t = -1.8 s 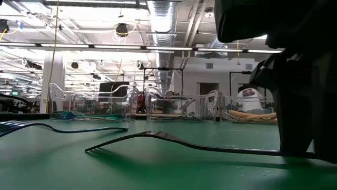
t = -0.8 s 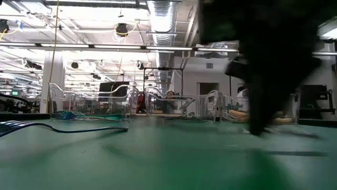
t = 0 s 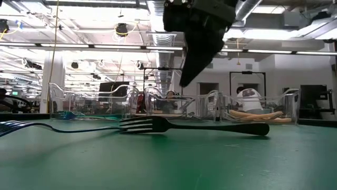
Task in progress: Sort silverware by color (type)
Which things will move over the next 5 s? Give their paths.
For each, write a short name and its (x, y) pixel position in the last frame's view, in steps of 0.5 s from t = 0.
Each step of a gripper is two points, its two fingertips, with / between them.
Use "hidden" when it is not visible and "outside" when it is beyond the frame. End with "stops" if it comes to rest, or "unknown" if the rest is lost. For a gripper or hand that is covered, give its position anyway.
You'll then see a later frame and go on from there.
black metal fork: (194, 127) (194, 127) (195, 127) (188, 97) (181, 67) (181, 76) (181, 94) (180, 105) (179, 117) stops
robot's left gripper: outside outside outside outside outside outside outside outside (111, 8)/outside (102, 42)/(97, 36) (113, 84)/(107, 81)
robot's right gripper: (184, 83)/(184, 85) (178, 102)/(176, 106) (188, 135)/(188, 131) (181, 120)/(181, 120) (174, 64)/(174, 64) (177, 73)/(177, 73) (177, 97)/(177, 97) (179, 109)/(179, 108) (177, 97)/(177, 97) (187, 42)/(186, 43) outside/(201, 3)

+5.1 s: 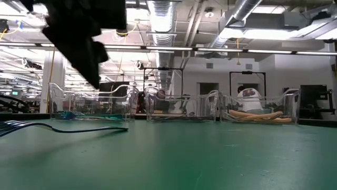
robot's left gripper: (102, 88)/(97, 83) (83, 84)/(82, 75) (94, 82)/(100, 73) (79, 102)/(88, 95) (82, 114)/(91, 107) (68, 135)/(81, 129) (74, 133)/(77, 132) (79, 130)/(79, 130) (71, 105)/(71, 105) (81, 113)/(84, 112) (82, 120)/(91, 117)
robot's right gripper: outside/(205, 1) outside outside outside outside outside outside outside outside outside outside

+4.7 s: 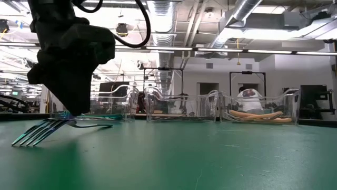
iridescent blue fork: (62, 126) (50, 125) (38, 124) (41, 123) (47, 122) (87, 91) (121, 52) hidden hidden hidden (95, 6)
robot's left gripper: (80, 115)/(86, 113) (78, 128)/(88, 126) (51, 127)/(55, 130) (53, 127)/(54, 128) (62, 126)/(62, 126) (109, 94)/(109, 94) (134, 32)/(134, 32) outside outside outside outside

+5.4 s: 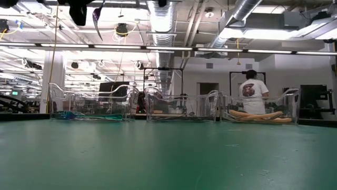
iridescent blue fork: (101, 9) (104, 10) (108, 11) (113, 19) (129, 32) (119, 54) (108, 79) (109, 93) (109, 99) (101, 115) (99, 116)
robot's left gripper: outside outside outside (115, 9)/(115, 3) (99, 13)/(100, 5) outside outside outside outside stops
robot's right gripper: outside outside outside outside (128, 14)/(129, 15) (114, 29)/(116, 30) (105, 60)/(106, 61) (105, 77)/(106, 77) (106, 79)/(108, 80) (105, 80)/(109, 81) (110, 42)/(113, 44)

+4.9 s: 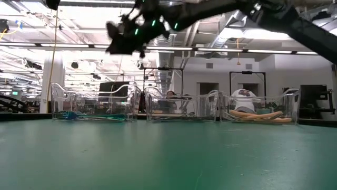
robot's left gripper: outside outside outside outside (76, 1)/outside (81, 19)/(78, 10) (82, 26)/(79, 16) (79, 29)/(74, 20) (79, 35)/(73, 26) stops
robot's right gripper: (106, 53)/(109, 55) outside outside outside outside (242, 6)/(240, 12) (260, 23)/(257, 29) (259, 41)/(256, 46) (258, 46)/(256, 51) (258, 49)/(256, 53) (259, 59)/(256, 63)

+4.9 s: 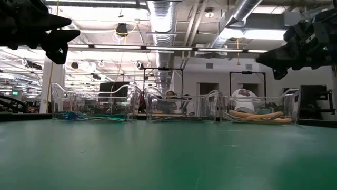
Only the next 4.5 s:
robot's left gripper: (78, 34)/(70, 25) (81, 37)/(75, 29) (81, 37)/(75, 28) (83, 42)/(79, 33) stops
robot's right gripper: (259, 57)/(256, 61) (259, 62)/(257, 66) stops

